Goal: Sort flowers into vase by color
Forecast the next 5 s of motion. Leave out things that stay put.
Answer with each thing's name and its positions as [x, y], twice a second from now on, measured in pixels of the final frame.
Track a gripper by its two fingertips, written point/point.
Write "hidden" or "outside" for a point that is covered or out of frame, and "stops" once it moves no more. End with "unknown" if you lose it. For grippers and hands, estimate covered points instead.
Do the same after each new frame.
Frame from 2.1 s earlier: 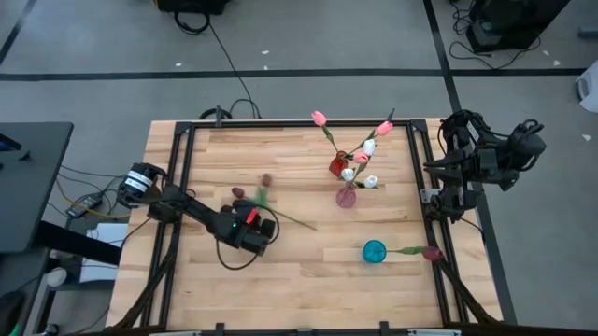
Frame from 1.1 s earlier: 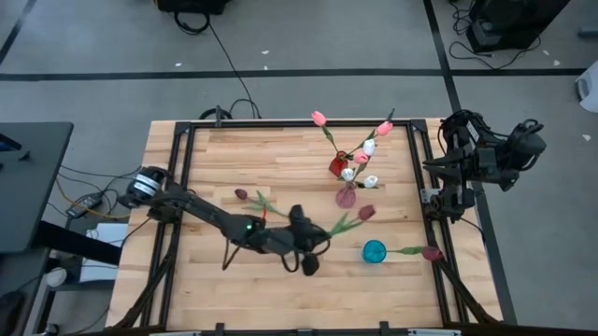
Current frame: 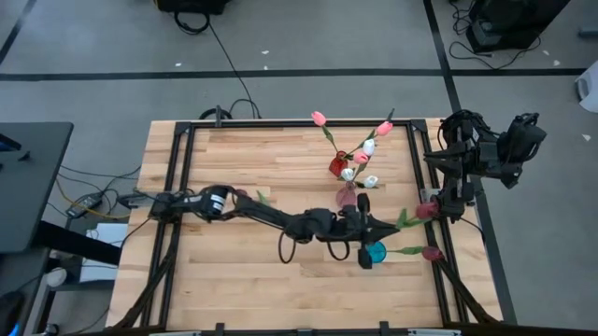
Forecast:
dark purple tulip: [399, 225] [398, 222] [406, 227] [412, 225] [391, 221] [386, 215] [383, 208] [381, 213] [370, 211] [348, 176] [327, 159]
robot's left gripper: [399, 229]/[399, 230] [398, 227]/[398, 228] [405, 232]/[405, 233] [407, 227]/[407, 228] [390, 226]/[390, 227] [375, 214]/[375, 215] [374, 207]/[374, 208] [375, 216]/[374, 217] [364, 218]/[363, 219] [337, 174]/[337, 175] [317, 149]/[317, 151]
robot's right gripper: [424, 160]/[424, 156] [424, 160]/[424, 156] [425, 161]/[425, 157] [425, 163]/[425, 157] [428, 179]/[425, 166] [439, 152]/[436, 140] [440, 174]/[440, 161] [433, 196]/[436, 183] [391, 205]/[398, 192] [369, 207]/[375, 196] [330, 240]/[330, 229]

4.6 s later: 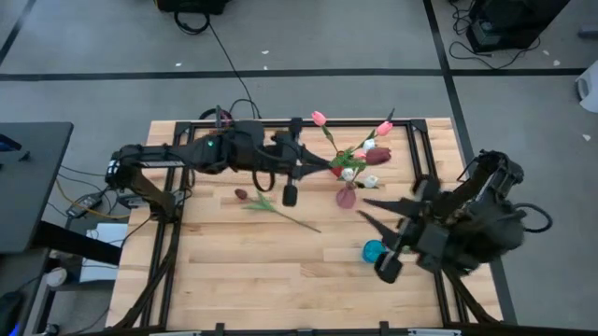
dark purple tulip: [342, 163] [322, 157] [311, 156] stops
dark purple tulip: [407, 251] [407, 251] [407, 251] [407, 251] [407, 251] [407, 251] [407, 251] [407, 251] [404, 252] [390, 249] [376, 245]
blue glass vase: [374, 251] [374, 251] [374, 251] [374, 251] [374, 251] [374, 251] [374, 251] [374, 251] [372, 250] [363, 245] [353, 241]
robot's left gripper: [332, 164]/[332, 165] [308, 149]/[308, 150] [304, 160]/[304, 161] stops
robot's right gripper: [358, 209]/[363, 198] [335, 248]/[334, 238] [364, 227]/[364, 219] [382, 219]/[380, 213] [383, 200]/[383, 196] [393, 220]/[393, 218] [408, 243]/[408, 242] [396, 248]/[396, 246] [386, 261]/[387, 256] [377, 260]/[379, 255] [359, 252]/[361, 246]

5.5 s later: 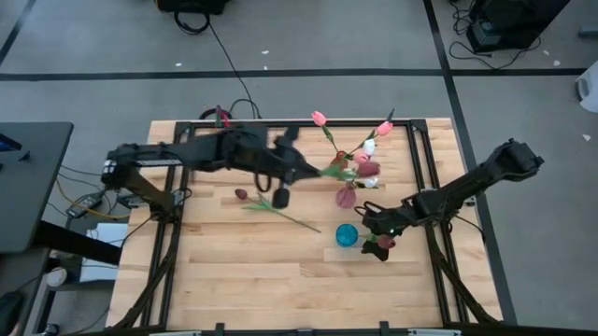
dark purple tulip: [331, 173] [349, 196] [365, 205] [368, 196] [368, 194] [371, 197] [374, 198] [374, 199] [375, 198] [381, 196] [383, 198]
robot's left gripper: [321, 173]/[321, 174] [339, 197]/[338, 199] [356, 208]/[356, 210] [360, 200]/[360, 201] [361, 198]/[360, 200] [361, 198]/[361, 200] [369, 201]/[368, 203] [369, 202]/[368, 203] [368, 200]/[367, 206] [352, 201]/[348, 216] [341, 246]/[337, 259]
robot's right gripper: [361, 253]/[362, 248] [369, 227]/[370, 221] [369, 207]/[368, 198] [372, 211]/[371, 199] [365, 202]/[366, 189] [361, 205]/[361, 193] [353, 207]/[353, 196] [356, 203]/[357, 200] [358, 200]/[358, 200] [376, 195]/[376, 195] [381, 211]/[381, 211]

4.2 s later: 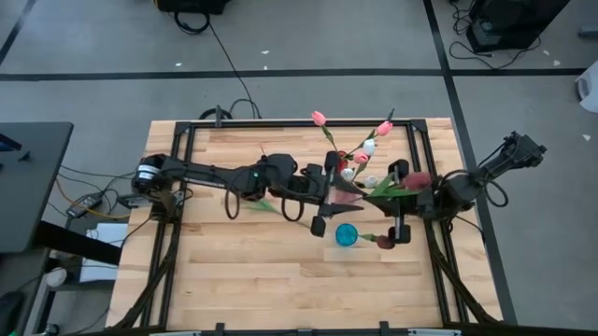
dark purple tulip: [380, 194] [382, 196] [384, 199] [385, 201] [387, 198] [386, 196] [385, 196] [384, 197] [384, 198] [387, 203] [383, 209]
dark purple tulip: [369, 238] [369, 238] [370, 238] [370, 238] [370, 238] [371, 241] [366, 245] [362, 250] [355, 249] [348, 241] [345, 235]
robot's left gripper: [366, 194]/[364, 208] [339, 230]/[335, 243] [345, 246]/[342, 259] [356, 232]/[355, 248] [361, 226]/[362, 239] [363, 236]/[363, 239] [359, 240]/[359, 241] [355, 245]/[355, 246] [353, 249]/[353, 250] [350, 237]/[349, 238] [350, 237]/[349, 238]
robot's right gripper: [363, 197]/[363, 197] [384, 203]/[384, 203] [379, 212]/[379, 212] [379, 209]/[379, 209] [381, 206]/[381, 206] [380, 204]/[380, 204] [377, 202]/[377, 202] [380, 205]/[379, 205] [376, 205]/[376, 205] [380, 205]/[380, 205] [373, 219]/[373, 219]

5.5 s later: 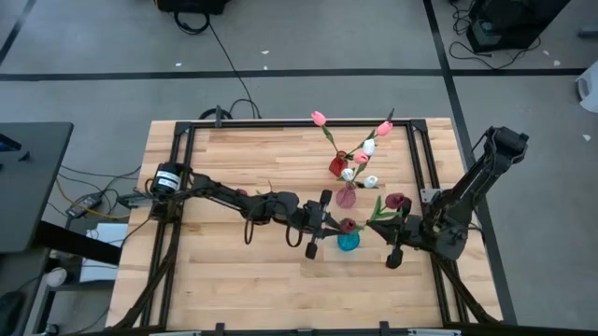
dark purple tulip: [373, 218] [371, 233] stops
dark purple tulip: [276, 211] [276, 211] [276, 211] [276, 211] [276, 211] [276, 211] [276, 211] [274, 205] [292, 184] [312, 179] [336, 177]
dark purple tulip: [348, 231] [337, 234] stops
robot's left gripper: [350, 233]/[350, 234] [347, 230]/[345, 238] [334, 228]/[330, 238] [310, 220]/[305, 233] [286, 210]/[283, 223] [271, 197]/[270, 208] [276, 204]/[275, 213] [269, 202]/[269, 202] [285, 184]/[285, 184] [298, 182]/[298, 182] [335, 177]/[335, 178]
robot's right gripper: [367, 222]/[367, 222] [363, 236]/[364, 229] [365, 237]/[365, 227] [380, 242]/[376, 224] [385, 227]/[384, 207] [385, 221]/[386, 201] [383, 221]/[384, 201] [387, 221]/[387, 201] [389, 214]/[389, 195] [384, 208]/[385, 189] [376, 191]/[379, 174]

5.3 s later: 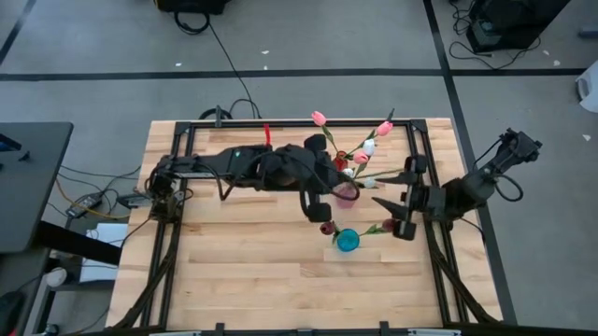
dark purple tulip: [353, 178] [355, 169] [350, 182] [352, 182] [352, 191] [352, 188] [353, 173] [353, 161] [352, 156] [352, 151] [351, 148]
robot's left gripper: [348, 177]/[348, 177] [351, 171]/[351, 171] [351, 181]/[351, 181] [352, 181]/[352, 181] [346, 176]/[346, 182] [332, 197]/[331, 205] [327, 213]/[327, 214] [312, 176]/[313, 178] [312, 170]/[315, 189] [324, 174]/[328, 192] [330, 177]/[331, 179]
robot's right gripper: [373, 197]/[376, 180] [359, 185]/[367, 172] [361, 186]/[369, 170] [361, 189]/[365, 178] [353, 189]/[354, 188] [347, 198]/[347, 198] [351, 186]/[352, 186] [342, 164]/[342, 164] [341, 154]/[341, 153] stops

